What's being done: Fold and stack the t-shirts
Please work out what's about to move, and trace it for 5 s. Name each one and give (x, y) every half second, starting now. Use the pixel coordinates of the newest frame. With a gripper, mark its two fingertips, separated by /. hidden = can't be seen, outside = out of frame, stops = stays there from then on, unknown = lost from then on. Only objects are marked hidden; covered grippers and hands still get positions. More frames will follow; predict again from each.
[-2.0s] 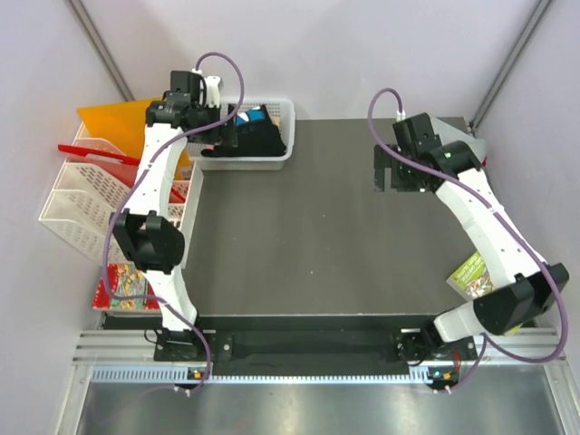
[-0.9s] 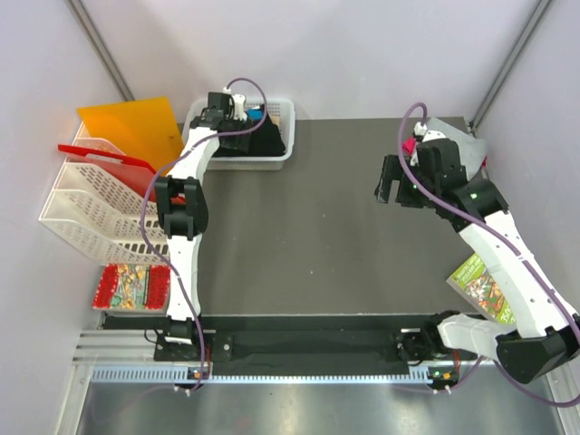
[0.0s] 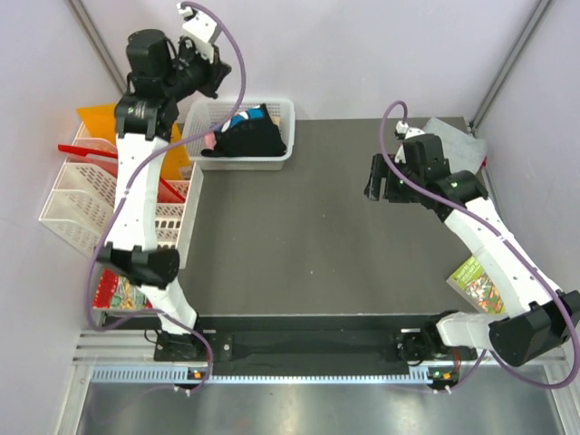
black t-shirt with daisy print: (248, 136) (248, 136) (248, 136) (248, 136) (248, 137) (250, 149) (285, 198) (296, 216) stops
robot's left gripper: (231, 68)/(231, 68) (222, 115)/(247, 121) (225, 141)/(247, 146) (236, 144)/(239, 145) (238, 137)/(238, 137) (247, 116)/(247, 116) (296, 177)/(296, 177) (295, 167)/(309, 189) (249, 162)/(269, 174) (264, 148)/(282, 159) (274, 155)/(282, 161)
robot's right gripper: (366, 191)/(393, 192) (362, 192)/(391, 193) (367, 200)/(395, 203) (368, 201)/(392, 203) (369, 200)/(389, 202) (365, 200)/(385, 201) (365, 198)/(385, 199) (371, 206)/(393, 207) (363, 211)/(386, 212) stops

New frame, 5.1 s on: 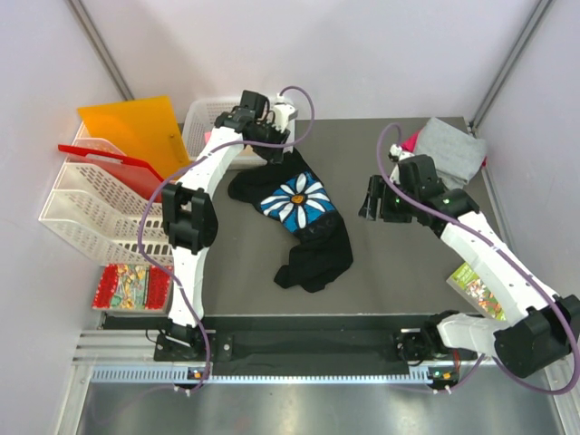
black t-shirt with daisy print: (297, 218) (297, 218) (297, 218) (309, 188) (319, 177) (323, 203) (322, 214) (317, 229) (304, 252) (304, 250) (304, 236)
robot's left gripper: (276, 157)/(281, 160) (277, 162)/(277, 162) (270, 156)/(270, 156) (263, 140)/(263, 140) (220, 90)/(220, 90) (207, 130)/(207, 130) (229, 118)/(229, 118) (222, 188)/(222, 188) (221, 200)/(221, 200) (222, 197)/(222, 197) (220, 182)/(220, 182)
robot's right gripper: (361, 213)/(382, 214) (351, 257)/(372, 258) (340, 255)/(353, 257) (349, 242)/(349, 242) (409, 182)/(410, 182) (419, 207)/(419, 207) (396, 200)/(396, 200) (388, 257)/(412, 257) (386, 244)/(410, 247) (379, 252)/(399, 256) (389, 235)/(389, 235)

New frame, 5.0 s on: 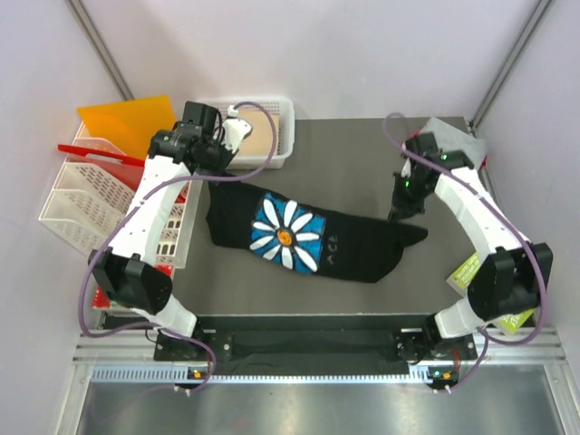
black t-shirt with daisy print: (304, 235) (313, 158) (295, 251) (295, 253) (295, 253) (295, 253) (294, 253) (288, 231) (282, 225) (275, 225) (274, 214)
robot's left gripper: (218, 175)/(218, 175) (214, 125)/(214, 125) (202, 228)/(217, 244) (231, 204)/(243, 214) (225, 208)/(238, 218) (215, 227)/(228, 236) (219, 226)/(225, 231) (222, 179)/(222, 179) (219, 176)/(219, 176) stops
robot's right gripper: (391, 219)/(391, 219) (400, 166)/(400, 166) (398, 277)/(423, 282) (396, 238)/(418, 243) (396, 232)/(416, 237) (395, 232)/(413, 235) (397, 235)/(409, 237) (406, 225)/(407, 225) (397, 218)/(406, 221) (371, 237)/(388, 242) (368, 240)/(370, 240)

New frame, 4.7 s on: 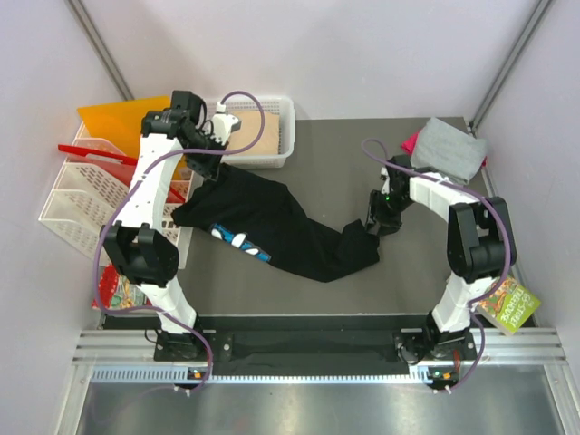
black t-shirt with daisy print: (274, 227) (275, 205) (284, 153) (294, 237) (296, 219) (299, 202) (283, 193) (295, 246) (303, 265) (302, 259) (300, 256)
robot's left gripper: (215, 178)/(215, 178) (216, 178)/(216, 178) (207, 119)/(207, 119) (212, 165)/(212, 165) (197, 139)/(197, 139) (201, 129)/(201, 129) (166, 129)/(166, 129) (181, 145)/(181, 145) (221, 198)/(221, 198) (218, 179)/(218, 179) (211, 188)/(211, 188)
robot's right gripper: (365, 232)/(375, 236) (369, 244)/(370, 244) (391, 147)/(391, 147) (397, 204)/(397, 204) (417, 197)/(417, 198) (425, 181)/(425, 181) (456, 168)/(456, 168) (443, 196)/(444, 196) (422, 225)/(422, 226) (427, 210)/(428, 210) (416, 208)/(424, 211)

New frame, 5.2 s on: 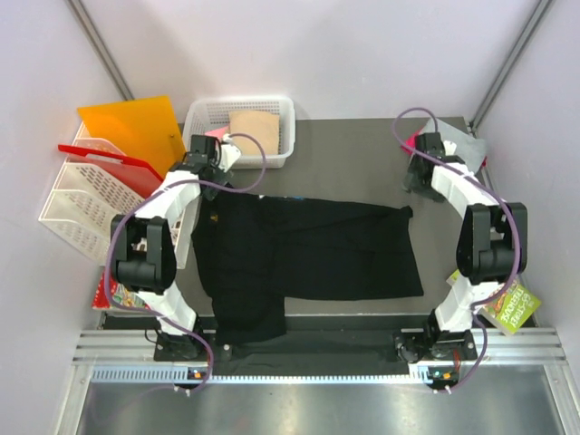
robot's left gripper: (191, 177)/(208, 191) (195, 177)/(219, 198) (201, 245)/(222, 261) (207, 260)/(222, 271) (207, 264)/(221, 271) (215, 264)/(215, 264) (216, 258)/(216, 258) (217, 254)/(217, 254) (217, 251)/(217, 251) (217, 250)/(217, 250) (215, 196)/(215, 196)
robot's right gripper: (413, 191)/(435, 199) (411, 208)/(432, 215) (405, 234)/(423, 240) (405, 235)/(421, 240) (404, 237)/(419, 242) (397, 239)/(412, 243) (396, 241)/(411, 245) (399, 241)/(406, 243) (403, 244)/(410, 246) (407, 238)/(408, 238) (409, 219)/(410, 219)

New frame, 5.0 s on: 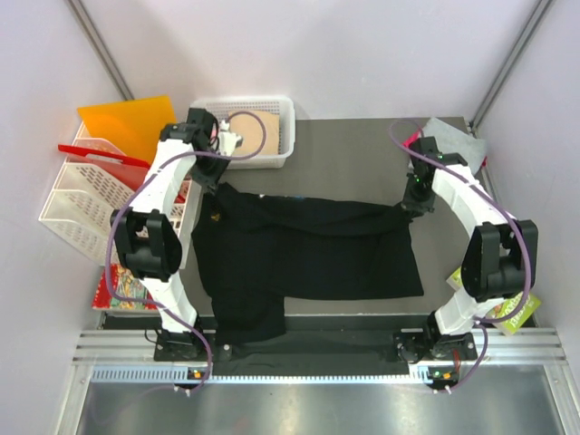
black t-shirt with daisy print: (299, 256) (299, 252) (299, 248) (300, 249) (299, 244) (300, 237) (304, 240) (305, 257) (308, 249) (306, 230) (306, 234)
robot's left gripper: (214, 192)/(214, 192) (198, 163)/(198, 163) (190, 145)/(190, 145) (190, 174)/(190, 174) (191, 141)/(191, 141) (185, 141)/(185, 141) (178, 145)/(178, 145) (177, 166)/(177, 166) (199, 149)/(199, 149) (203, 147)/(203, 147) (210, 162)/(210, 162)
robot's right gripper: (409, 217)/(410, 217) (416, 200)/(416, 200) (422, 198)/(422, 198) (425, 202)/(426, 202) (411, 181)/(411, 181) (410, 158)/(410, 158) (430, 169)/(430, 169) (438, 222)/(439, 222) (420, 164)/(421, 164) (412, 159)/(413, 159) (411, 169)/(411, 169)

